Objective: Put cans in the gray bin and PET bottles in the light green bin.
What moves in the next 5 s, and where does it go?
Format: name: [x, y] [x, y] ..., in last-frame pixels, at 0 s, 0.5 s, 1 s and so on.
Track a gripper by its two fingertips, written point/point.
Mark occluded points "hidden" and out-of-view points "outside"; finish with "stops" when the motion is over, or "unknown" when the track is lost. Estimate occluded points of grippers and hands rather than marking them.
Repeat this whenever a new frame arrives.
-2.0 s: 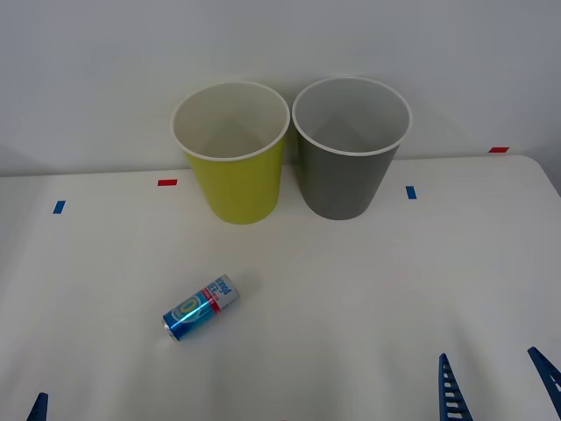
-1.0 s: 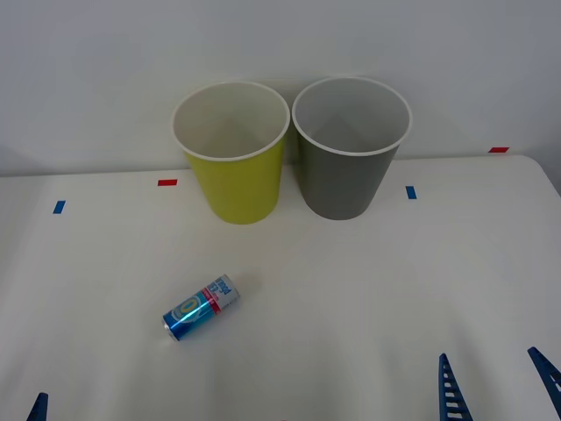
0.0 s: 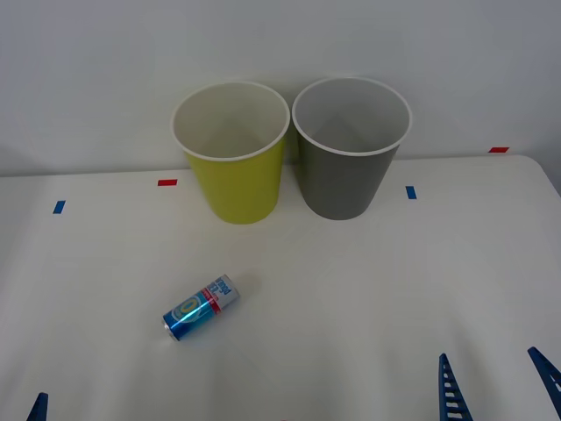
robot's left gripper: [40, 397]/outside [47, 401]/outside [64, 377]/outside [110, 349]/[51, 324] [142, 337]/[87, 306] [170, 324]/[118, 289] [187, 328]/[142, 285] [196, 334]/[155, 288] [206, 330]/[168, 284] [214, 337]/[180, 290] [215, 332]/[183, 284]

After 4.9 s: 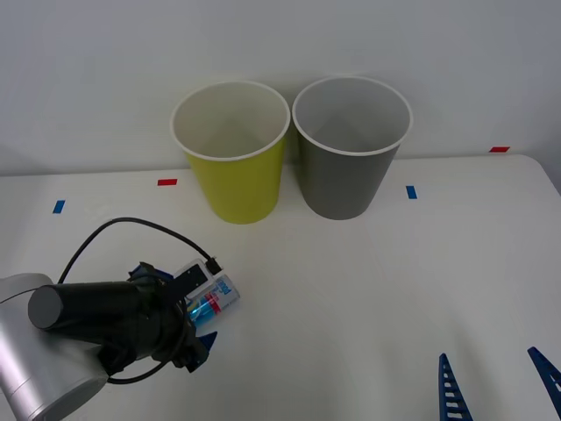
blue and white soda can: [201, 308] [201, 308] [201, 308] [201, 308] [201, 308] [202, 312] [207, 308] [206, 285] [189, 246] [147, 190] [128, 135]
robot's left gripper: [213, 333]/[181, 285] [228, 330]/[198, 283] [230, 331]/[198, 286] [225, 325]/[192, 285] [229, 324]/[197, 287] [216, 311]/[210, 303] [219, 304]/[218, 303] [220, 274]/[219, 273] [211, 246]/[209, 245] [171, 183]/[170, 182] [147, 112]/[145, 111]

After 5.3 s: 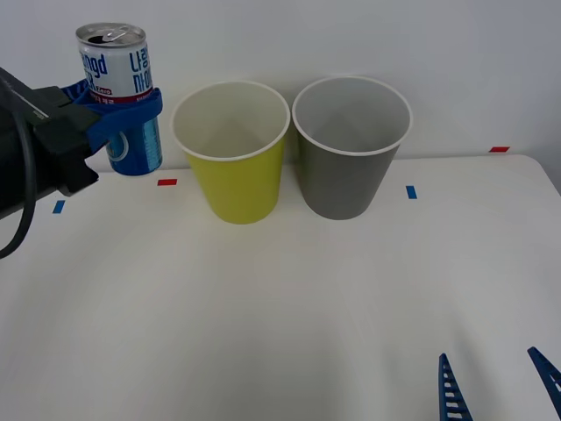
blue and white soda can: [124, 99] [121, 90] [164, 44] [227, 19] [289, 7] [329, 3] [345, 9] [350, 18] [356, 27] [362, 32] [363, 34]
robot's left gripper: [149, 88]/[147, 87] [149, 79]/[147, 78] [187, 19]/[185, 18] [254, 7]/[253, 6] outside outside outside [375, 13]/[374, 12] [371, 21]/[369, 20] [372, 20]/[371, 19] [377, 24]/[375, 23]

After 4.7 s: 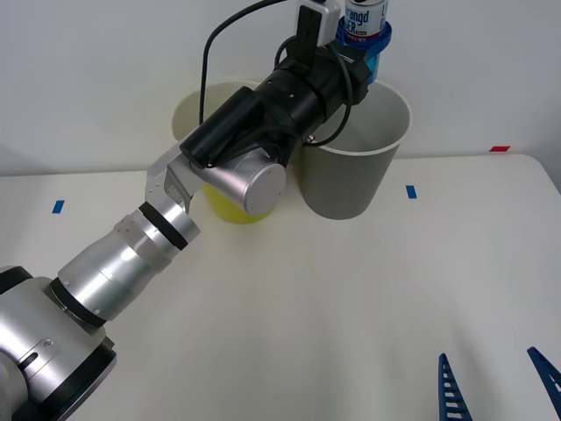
robot's left gripper: [377, 21]/[375, 21] [376, 24]/[374, 23] [399, 36]/[348, 16] [409, 35]/[348, 11] [408, 30]/[346, 3] [327, 14]/outside [222, 36]/[151, 1] [146, 105]/[69, 78] [98, 156]/[18, 137] [82, 208]/outside [79, 258]/outside

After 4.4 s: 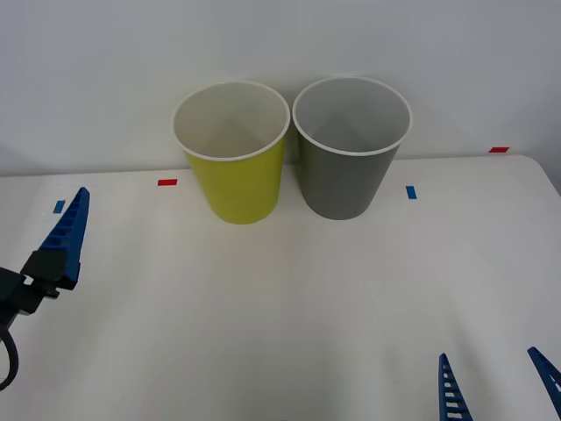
robot's left gripper: [78, 192]/outside [83, 250]/[1, 239] [62, 318]/outside [61, 342]/outside [60, 353]/outside [57, 374]/outside [40, 383]/outside [47, 388]/outside [50, 388]/outside stops

